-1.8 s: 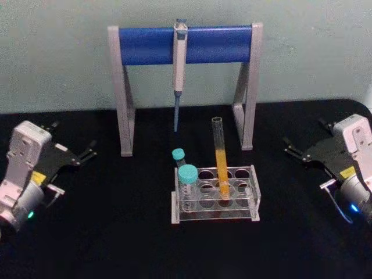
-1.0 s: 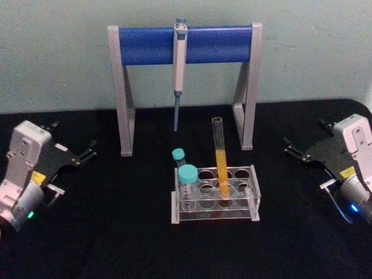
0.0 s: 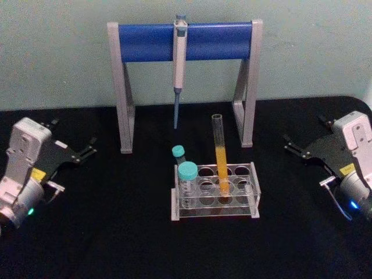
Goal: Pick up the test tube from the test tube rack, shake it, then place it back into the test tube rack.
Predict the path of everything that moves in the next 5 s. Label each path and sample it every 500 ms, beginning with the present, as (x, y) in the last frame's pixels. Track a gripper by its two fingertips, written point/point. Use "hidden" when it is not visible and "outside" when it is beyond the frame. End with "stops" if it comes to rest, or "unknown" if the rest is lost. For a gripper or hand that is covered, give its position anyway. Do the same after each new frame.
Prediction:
robot's right gripper: (289, 142)/(322, 123) (289, 142)/(322, 123) (289, 143)/(322, 125) (272, 154)/(303, 135) (241, 167)/(268, 146) (217, 171)/(242, 149) (207, 164)/(232, 144) (204, 162)/(229, 142) (206, 160)/(226, 143) (212, 155)/(222, 148) (214, 154)/(220, 149)

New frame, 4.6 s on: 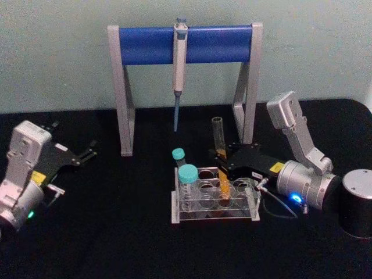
glass test tube with orange liquid: (221, 158) (221, 156) (225, 151) (231, 132) (240, 127) (249, 123) (241, 124) (223, 119) (235, 110) (240, 128) (228, 128)
robot's right gripper: (214, 154)/(221, 149) (214, 154)/(220, 149) (218, 150)/(224, 145) (224, 130)/(231, 125) (220, 105)/(227, 100) (238, 103)/(245, 98) (235, 132)/(241, 126) (214, 113)/(220, 108) (228, 104)/(235, 99) (242, 126)/(249, 120) (214, 132)/(220, 126)

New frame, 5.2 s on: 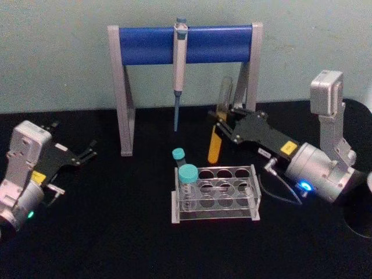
glass test tube with orange liquid: (220, 120) (231, 104) (242, 106) (243, 135) (221, 125) (226, 109) (229, 109) (231, 110) (232, 116) (234, 126) (233, 136)
robot's right gripper: (213, 116)/(219, 111) (224, 103)/(231, 98) (236, 107)/(244, 102) (233, 135)/(240, 129) (209, 121)/(215, 115) (224, 106)/(231, 102) (224, 107)/(231, 102) (224, 108)/(231, 103) (224, 108)/(231, 103) (227, 123)/(234, 117) (225, 132)/(232, 126)

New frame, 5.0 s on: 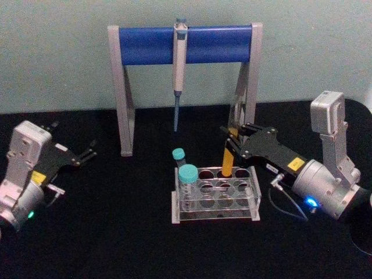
glass test tube with orange liquid: (233, 136) (231, 138) (230, 143) (229, 149) (228, 156) (227, 159) (226, 160) (223, 158) stops
robot's right gripper: (225, 132)/(232, 126) (224, 135)/(230, 130) (224, 142)/(230, 137) (222, 147)/(229, 143) (221, 155)/(227, 150) (221, 158)/(227, 154) (221, 158)/(227, 153) (214, 162)/(232, 148) (210, 165)/(237, 146) (237, 160)/(266, 141) (272, 162)/(306, 149)

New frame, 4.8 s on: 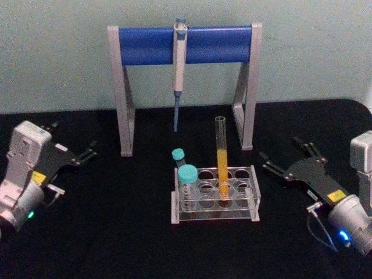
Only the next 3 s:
robot's right gripper: (263, 158)/(296, 143) (273, 173)/(306, 163) (268, 180)/(301, 170) stops

